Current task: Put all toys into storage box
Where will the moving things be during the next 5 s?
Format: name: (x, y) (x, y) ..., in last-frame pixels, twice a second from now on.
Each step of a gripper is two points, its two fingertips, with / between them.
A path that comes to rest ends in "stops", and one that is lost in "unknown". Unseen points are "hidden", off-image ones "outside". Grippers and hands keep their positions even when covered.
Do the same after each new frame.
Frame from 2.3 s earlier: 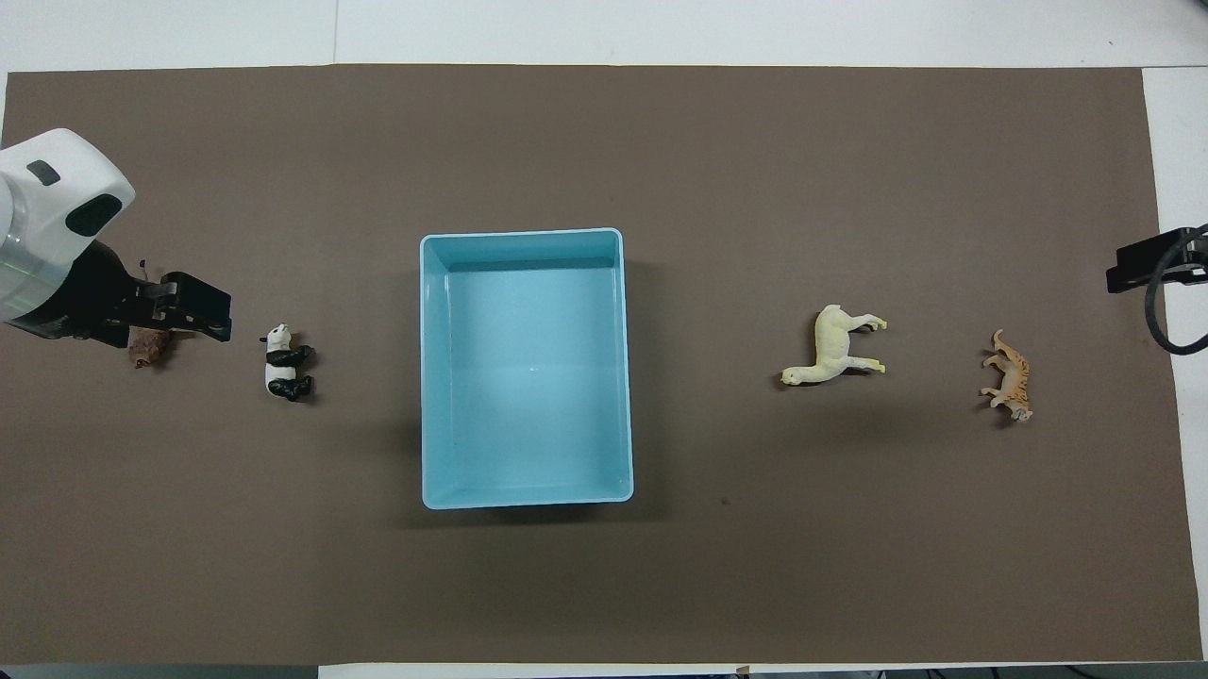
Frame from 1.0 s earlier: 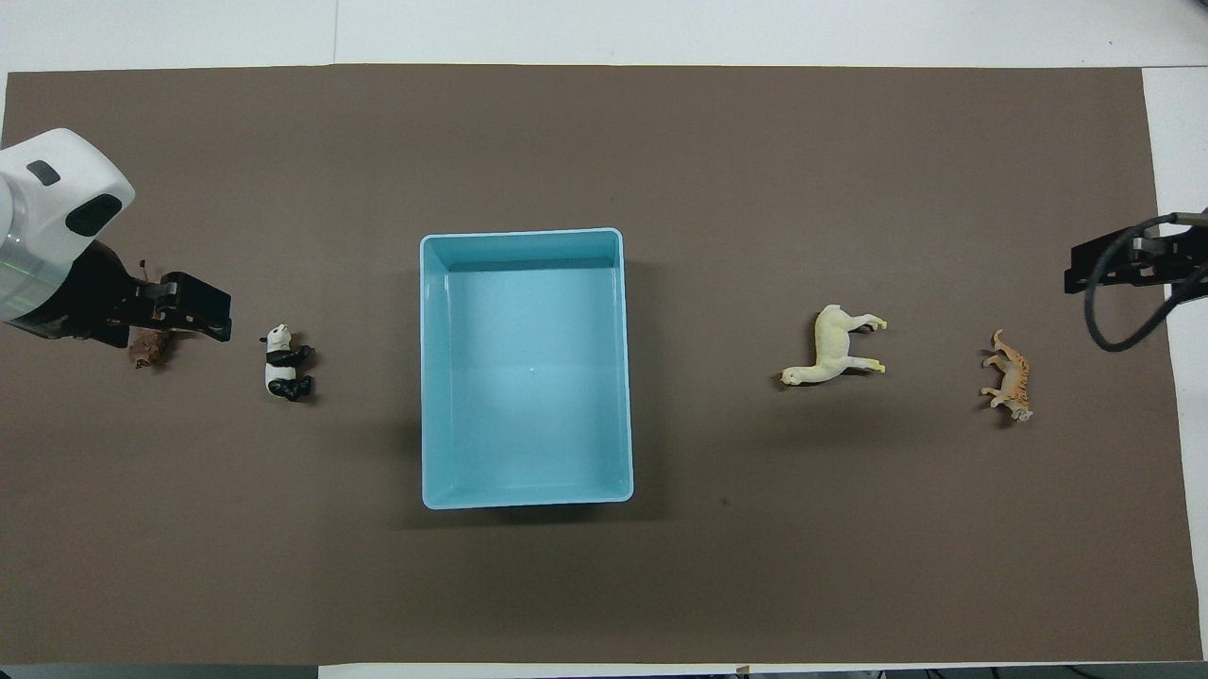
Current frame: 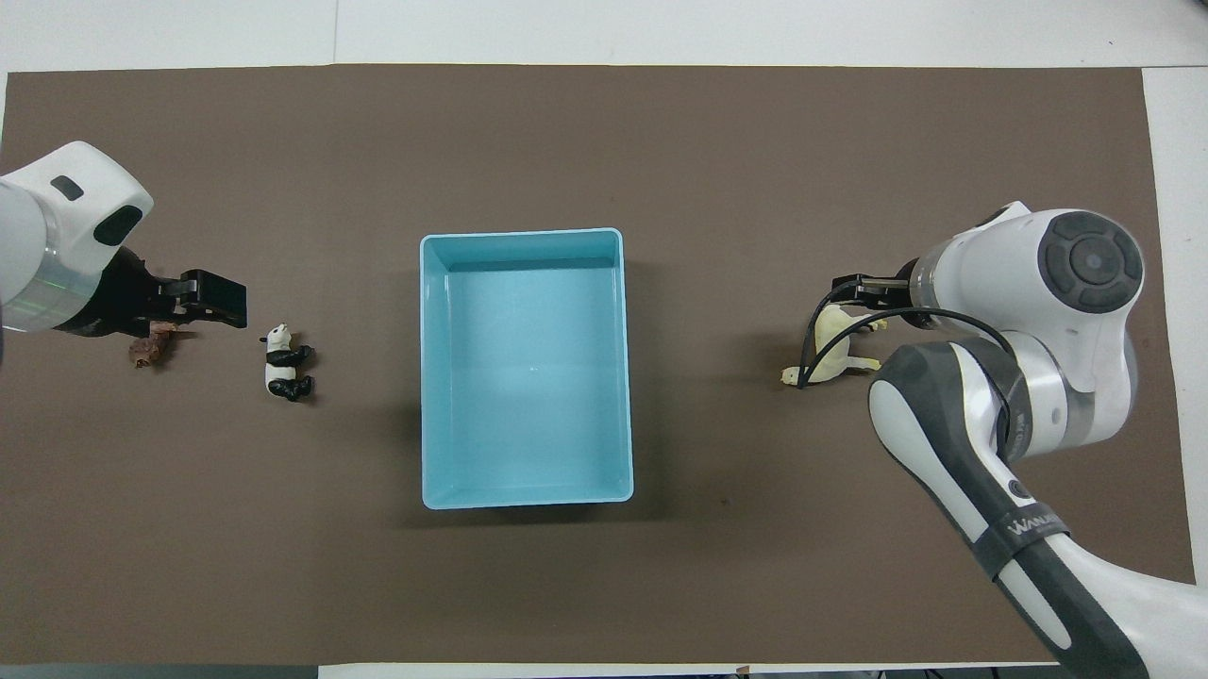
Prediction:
black and white toy panda: (285, 364) (285, 364) (285, 364) (285, 364) (285, 360) (318, 318) (437, 320) (522, 361) (538, 387) (538, 387) hidden
cream toy llama: (836, 349) (836, 349) (837, 352) (840, 352) (852, 336) (893, 299) (927, 280) (916, 286) (780, 338) (604, 409) hidden
robot's left gripper: (264, 334)/(181, 344) (294, 360)/(222, 371) (309, 354)/(243, 366) (316, 364)/(257, 374) (307, 364)/(271, 370) (307, 322)/(268, 334) (459, 306)/(424, 331) (514, 318)/(450, 362) (331, 281)/(260, 319) (163, 255)/(89, 281) (141, 264)/(76, 293)
robot's right gripper: (901, 317)/(833, 309) (877, 331)/(810, 321) (859, 329)/(799, 320) (826, 324)/(807, 321) (829, 300)/(826, 299) (872, 264)/(869, 264) (903, 250)/(900, 249) (904, 249)/(900, 249) (736, 299)/(733, 299) (561, 373)/(558, 372) (561, 376)/(523, 368)

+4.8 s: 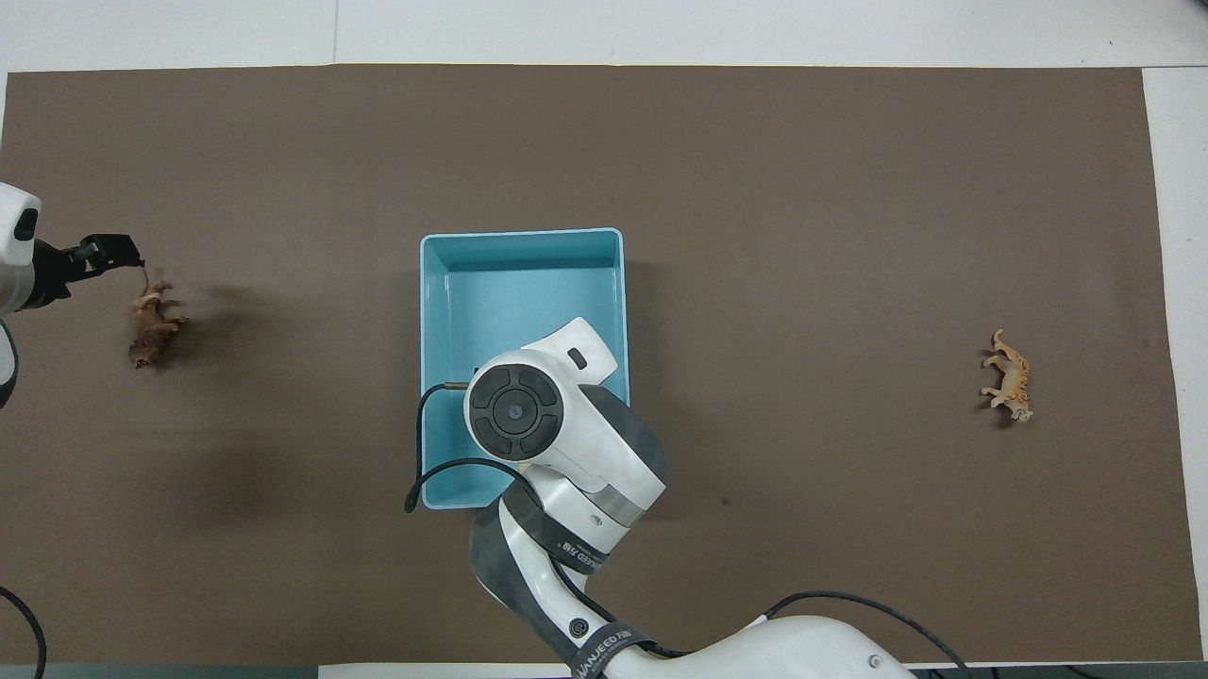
brown toy lion: (153, 326) (153, 326) (153, 326) (149, 314) (215, 292) (379, 307) (468, 334) (493, 349) stops
orange toy tiger: (1010, 377) (1010, 377) (1010, 377) hidden (1010, 377) (1010, 377) (1010, 377) (994, 369) (897, 335) (781, 298) (498, 392)
robot's left gripper: (125, 255)/(58, 286) (167, 275)/(104, 301) (174, 301)/(113, 325) (152, 300)/(129, 309) (189, 267)/(163, 277) (433, 294)/(409, 309) (480, 311)/(429, 345) (384, 284)/(314, 331) (229, 326)/(132, 346) (210, 329)/(115, 340) (212, 332)/(118, 339)
robot's right gripper: (550, 383)/(529, 380) (602, 341)/(529, 319) (750, 282)/(665, 253) (1023, 250)/(932, 237) (1070, 332)/(994, 320) (1048, 351)/(980, 340) (1036, 362)/(969, 352) (1026, 367)/(986, 361) (917, 312)/(873, 307) (666, 317)/(619, 316) (583, 362)/(519, 353)

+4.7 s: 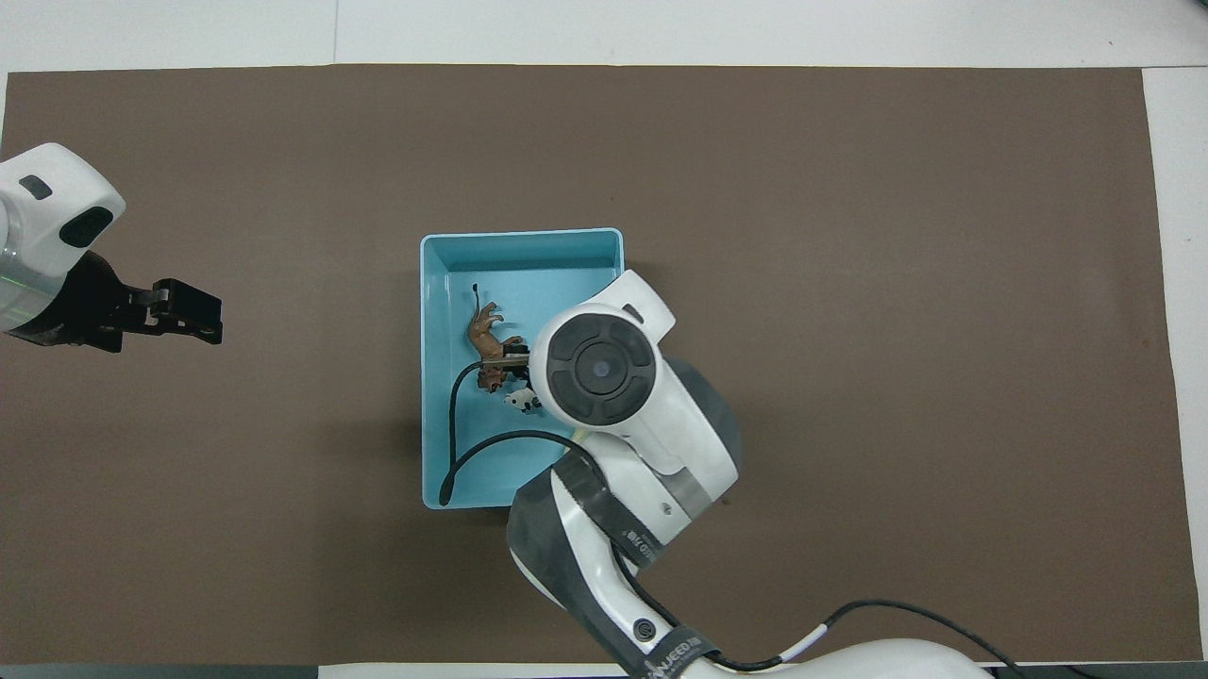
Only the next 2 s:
orange toy tiger: hidden (498, 392) (463, 414) stops
robot's right gripper: (594, 356)/(549, 355) (595, 346)/(521, 329) (821, 202)/(736, 184) (1106, 219)/(1012, 214) outside/(1153, 294)

